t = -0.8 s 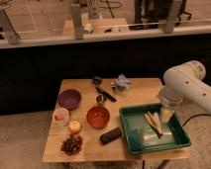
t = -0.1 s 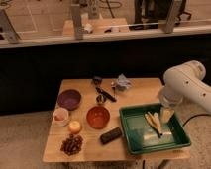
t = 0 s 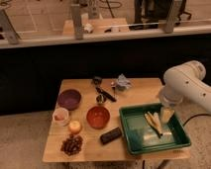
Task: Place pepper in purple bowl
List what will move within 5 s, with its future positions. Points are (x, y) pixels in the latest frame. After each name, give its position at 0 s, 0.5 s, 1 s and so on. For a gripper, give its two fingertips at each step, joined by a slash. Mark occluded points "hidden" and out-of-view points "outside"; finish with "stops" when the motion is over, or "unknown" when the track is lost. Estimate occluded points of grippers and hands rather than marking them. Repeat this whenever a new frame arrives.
robot's right gripper: (163, 121)/(156, 97) (163, 121)/(156, 97) (163, 121)/(156, 97) (150, 117)/(146, 93) (125, 110)/(121, 87) (108, 108)/(104, 84) (108, 108)/(104, 84) (98, 110)/(94, 87) (77, 115)/(73, 92) (67, 120)/(62, 98) (60, 126)/(54, 104)

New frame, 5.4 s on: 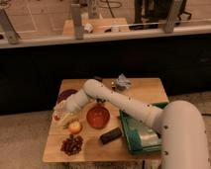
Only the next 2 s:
small red pepper: (59, 117) (60, 112) (61, 107) (62, 96) (64, 88)
robot's right gripper: (57, 125)/(53, 108) (55, 118)/(54, 114) (58, 106)/(58, 105) (63, 88)/(63, 86) (62, 88)/(62, 86)

